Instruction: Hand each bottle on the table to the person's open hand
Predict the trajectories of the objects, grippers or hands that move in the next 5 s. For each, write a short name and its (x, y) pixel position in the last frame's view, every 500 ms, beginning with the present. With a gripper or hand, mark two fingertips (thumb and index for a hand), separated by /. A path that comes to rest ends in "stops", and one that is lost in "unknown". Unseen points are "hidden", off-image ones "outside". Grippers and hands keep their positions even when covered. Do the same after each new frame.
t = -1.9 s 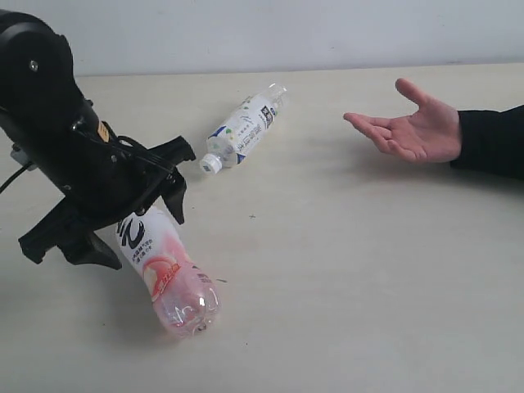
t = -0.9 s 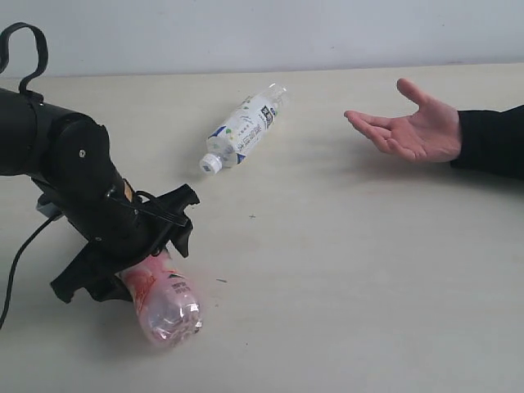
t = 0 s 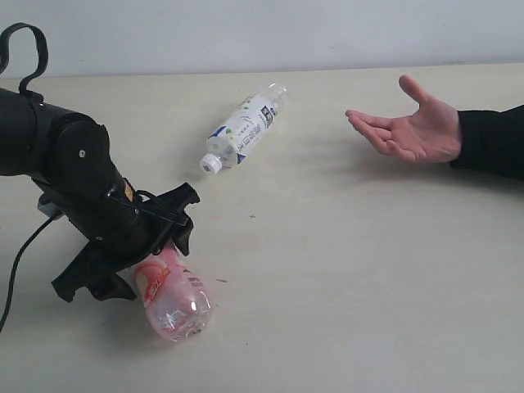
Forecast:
pink-labelled plastic bottle: (154, 268) (156, 267) (239, 233) (322, 198) (405, 164) (416, 157) (424, 152) (423, 157) (422, 161) (424, 159) (425, 158)
person's hand: (402, 78)/(346, 112) (401, 79)/(347, 112) (402, 80)/(348, 113) (402, 81)/(349, 113) (403, 82)/(350, 114) (409, 89)/(354, 123) (414, 94)/(357, 131) (415, 94)/(358, 129) (416, 94)/(359, 128) (415, 89)/(360, 124) (415, 88)/(360, 124)
robot's left gripper: (138, 300)/(188, 258) (138, 302)/(189, 260) (152, 302)/(187, 269) (252, 214)/(292, 180) (378, 176)/(428, 152) (409, 153)/(453, 129) (405, 167)/(445, 144) (400, 170)/(437, 147) (402, 167)/(438, 144) (408, 159)/(445, 136) (408, 159)/(445, 136)

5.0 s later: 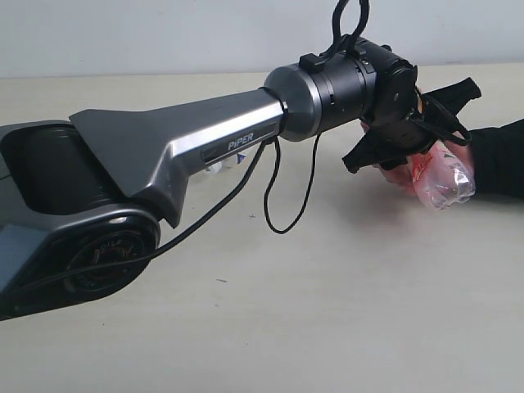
pink-labelled plastic bottle: (425, 158) (426, 153) (426, 153) (422, 147) (457, 104) (514, 45) hidden hidden hidden hidden hidden
person's hand: (415, 88)/(360, 124) (416, 88)/(361, 125) (418, 85)/(362, 124) (424, 85)/(365, 122) (456, 49)/(402, 72) (499, 0)/(454, 4) outside outside outside outside outside
robot's left gripper: (408, 159)/(445, 136) (403, 161)/(450, 133) (402, 160)/(451, 133) (396, 136)/(450, 108) (361, 83)/(362, 82) (311, 76)/(312, 76) (169, 106)/(171, 107) outside outside outside (97, 155)/(97, 156)

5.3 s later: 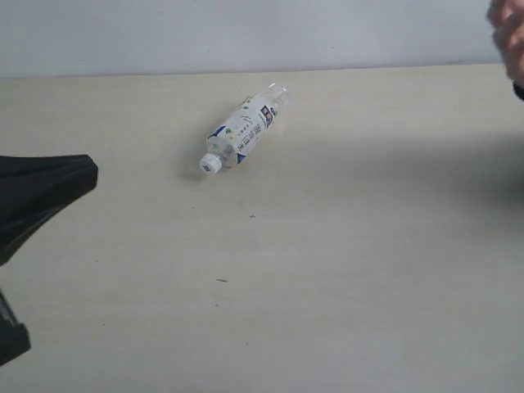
white-labelled clear bottle: (246, 129) (246, 129) (246, 129) (246, 129) (246, 129) (246, 129) (248, 130) (248, 130) (251, 125) (236, 115) (202, 101)
person's hand: (508, 0)/(490, 12) (456, 36)/(417, 63) (412, 68)/(359, 105) (405, 79)/(355, 112) (401, 85)/(355, 116) (400, 87)/(356, 116) (400, 88)/(356, 115) (400, 87)/(356, 115) (400, 87)/(356, 116) (400, 88)/(356, 118) (400, 88)/(355, 120)
robot's left gripper: (97, 184)/(98, 184) (71, 160)/(72, 161) (110, 52)/(111, 53) (190, 86)/(190, 86) (227, 100)/(260, 120) (234, 106)/(272, 130) (235, 121)/(271, 144) (235, 126)/(271, 149) (237, 137)/(267, 156) (233, 125)/(261, 145) (184, 111)/(223, 126)

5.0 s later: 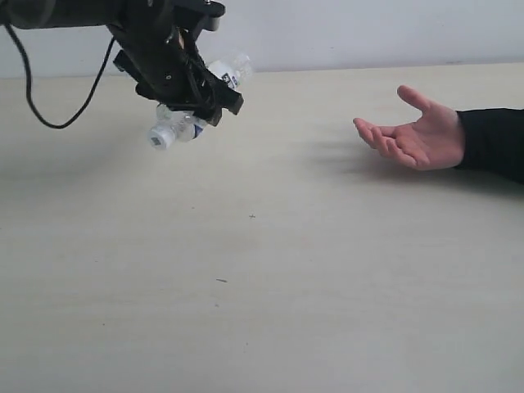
white-labelled clear bottle: (202, 101) (311, 96) (390, 94) (414, 102) (418, 122) (415, 132) (414, 133) (415, 133) (416, 131) (421, 123) hidden
person's hand: (400, 88)/(355, 120) (401, 88)/(355, 120) (403, 88)/(356, 120) (408, 87)/(360, 120) (420, 77)/(367, 117) (431, 74)/(368, 114) (431, 77)/(367, 112) (426, 81)/(367, 111) (422, 86)/(366, 109) (422, 79)/(377, 103) outside
robot's left gripper: (184, 111)/(223, 126) (278, 137)/(327, 140) (379, 139)/(431, 123) (405, 133)/(449, 104) (422, 140)/(461, 111) (406, 160)/(444, 135) (397, 165)/(455, 126) (397, 167)/(455, 128) (383, 174)/(444, 134) (383, 138)/(455, 96) (332, 112)/(411, 70)

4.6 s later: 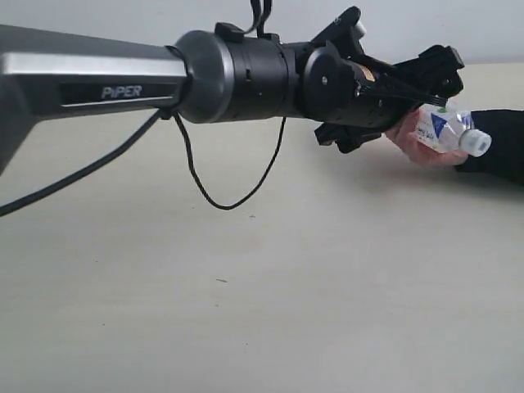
robot's left gripper: (381, 131)/(455, 89) (323, 108)/(403, 68) (185, 85)/(262, 53) (138, 120)/(163, 120) (152, 189)/(152, 189) (141, 182)/(142, 183) outside outside outside outside outside

